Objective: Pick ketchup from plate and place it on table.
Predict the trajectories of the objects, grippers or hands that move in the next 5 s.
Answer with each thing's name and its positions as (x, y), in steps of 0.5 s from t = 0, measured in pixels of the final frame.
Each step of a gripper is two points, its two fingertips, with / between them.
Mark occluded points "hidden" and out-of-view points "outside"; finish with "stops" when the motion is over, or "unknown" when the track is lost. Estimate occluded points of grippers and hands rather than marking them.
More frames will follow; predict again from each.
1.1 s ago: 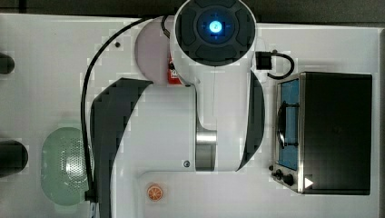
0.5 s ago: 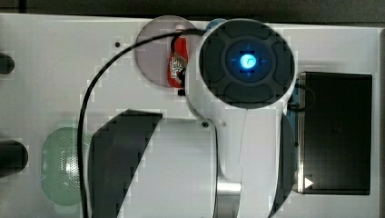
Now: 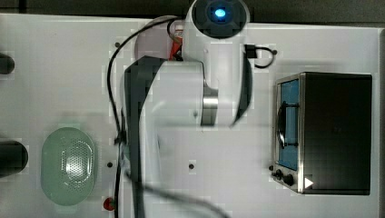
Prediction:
gripper: (212, 91)/(185, 70) (200, 87)/(174, 79) (198, 66)/(172, 64) (193, 60)/(169, 58) (190, 63)/(169, 62) (187, 58)/(171, 58) (191, 70)/(174, 69) (209, 47)/(187, 44) (229, 85)/(207, 81) (221, 118)/(203, 114) (215, 131)/(195, 126)

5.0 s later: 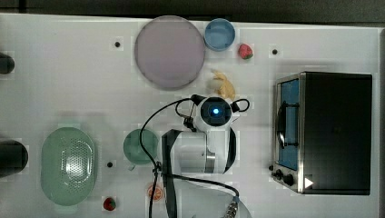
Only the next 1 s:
gripper: (215, 131)/(195, 125) (219, 118)/(195, 110) (224, 84)/(198, 66)

